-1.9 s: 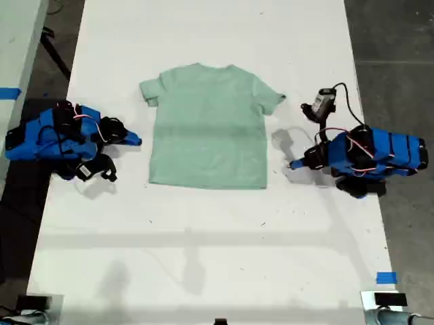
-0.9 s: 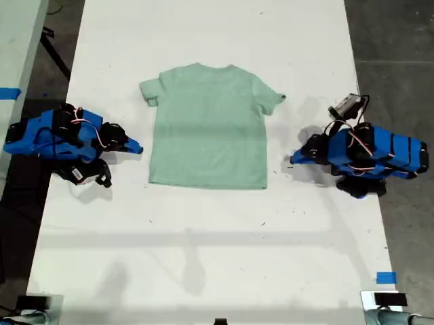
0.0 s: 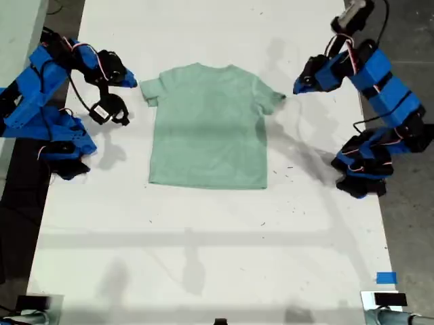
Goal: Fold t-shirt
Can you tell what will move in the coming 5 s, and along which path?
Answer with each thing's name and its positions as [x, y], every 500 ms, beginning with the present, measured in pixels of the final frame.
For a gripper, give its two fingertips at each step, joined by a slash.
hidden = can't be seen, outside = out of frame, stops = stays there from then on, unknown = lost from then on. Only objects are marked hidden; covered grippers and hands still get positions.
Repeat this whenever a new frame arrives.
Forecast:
mint green t-shirt: [210, 125] [210, 125] [210, 125] [210, 125] [210, 125] [210, 125] [210, 125] [210, 125] [210, 125] [216, 125] [221, 127]
robot's left gripper: [133, 84]/[133, 84] [128, 75]/[140, 72] [130, 76]/[143, 72] [131, 77]/[144, 73] [130, 78]/[143, 75] [130, 79]/[144, 76] [131, 79]/[144, 76] [130, 82]/[144, 80] [128, 84]/[142, 81] stops
robot's right gripper: [298, 89]/[297, 89] [301, 75]/[286, 69] [303, 79]/[283, 72] [297, 92]/[278, 85] [291, 101]/[283, 98] [293, 97]/[293, 97] [295, 78]/[294, 77] [290, 83]/[274, 77] [283, 100]/[269, 97] [281, 99]/[280, 99] [288, 96]/[287, 95]

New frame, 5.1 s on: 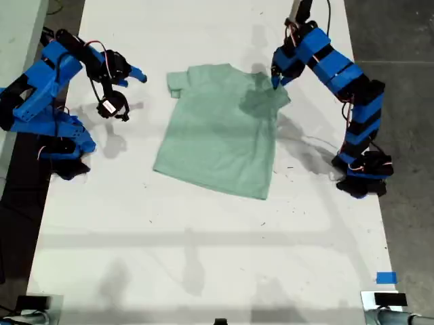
mint green t-shirt: [223, 127] [214, 127] [214, 127] [214, 127] [214, 127] [214, 127] [213, 127] [207, 126] [205, 124] [202, 121] [206, 125]
robot's left gripper: [129, 85]/[142, 83] [129, 86]/[142, 83] [129, 87]/[143, 84] [135, 85]/[149, 82] [161, 77]/[174, 76] [164, 78]/[178, 77] [165, 84]/[175, 83] [160, 84]/[160, 84] [158, 73]/[158, 73] [158, 62]/[159, 62] [202, 71]/[202, 70]
robot's right gripper: [277, 85]/[277, 85] [252, 87]/[251, 86] [238, 80]/[222, 73] [265, 71]/[252, 65] [272, 84]/[259, 80] [281, 88]/[268, 84] [283, 93]/[272, 88] [286, 94]/[275, 89] [288, 94]/[278, 90] [288, 95]/[278, 91] [291, 103]/[281, 99]

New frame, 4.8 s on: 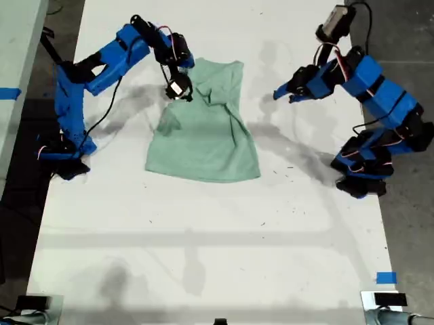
robot's left gripper: [192, 64]/[192, 64] [209, 73]/[212, 73] [212, 55]/[221, 55] [171, 83]/[181, 85] [162, 112]/[171, 114] [166, 118]/[174, 120] [166, 118]/[174, 120] [166, 118]/[174, 120] [165, 118]/[174, 121] [165, 118]/[174, 121] [152, 137]/[161, 139]
robot's right gripper: [290, 99]/[280, 95] [295, 108]/[286, 104] [294, 113]/[285, 109] [288, 119]/[276, 114] [275, 139]/[258, 138] [265, 158]/[252, 158] [265, 158]/[264, 158] [237, 150]/[237, 150] [218, 164]/[218, 164] [221, 159]/[204, 160] [230, 145]/[216, 145]

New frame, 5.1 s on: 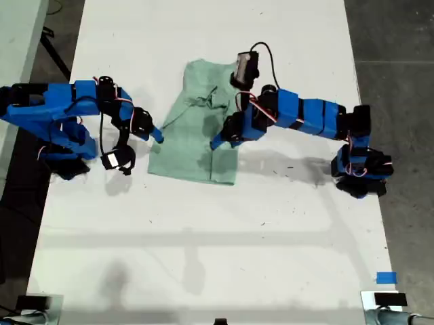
robot's left gripper: [150, 139]/[159, 141] [149, 148]/[158, 150] [152, 152]/[152, 152] [145, 141]/[145, 141] [173, 146]/[174, 146] [186, 164]/[186, 165] [178, 150]/[191, 156] [140, 134]/[153, 138] [155, 162]/[167, 168] [164, 175]/[176, 181] [169, 176]/[178, 180]
robot's right gripper: [231, 145]/[216, 145] [231, 146]/[217, 146] [232, 147]/[218, 147] [233, 147]/[219, 148] [234, 148]/[220, 148] [234, 149]/[220, 149] [234, 150]/[220, 150] [242, 153]/[229, 153] [237, 174]/[220, 174] [233, 182]/[217, 183] [229, 184]/[224, 185]

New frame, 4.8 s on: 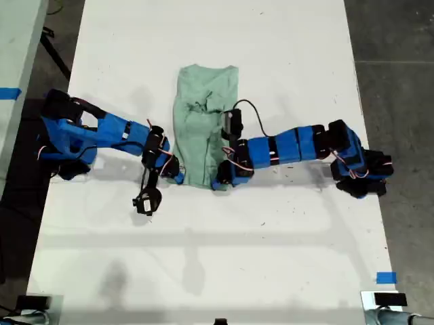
robot's left gripper: [166, 176]/[178, 182] [170, 177]/[171, 177] [168, 204]/[168, 204] [166, 202]/[166, 202] [182, 136]/[183, 136] [184, 105]/[185, 105] [179, 94]/[192, 97] [153, 70]/[166, 71] [135, 104]/[139, 104] [137, 135]/[137, 135] [137, 153]/[138, 153]
robot's right gripper: [233, 185]/[219, 186] [228, 184]/[227, 184] [233, 212]/[232, 212] [223, 195]/[222, 196] [218, 138]/[217, 138] [226, 113]/[225, 113] [240, 106]/[220, 103] [281, 83]/[265, 79] [307, 126]/[305, 125] [296, 157]/[295, 157] [295, 155]/[294, 155]

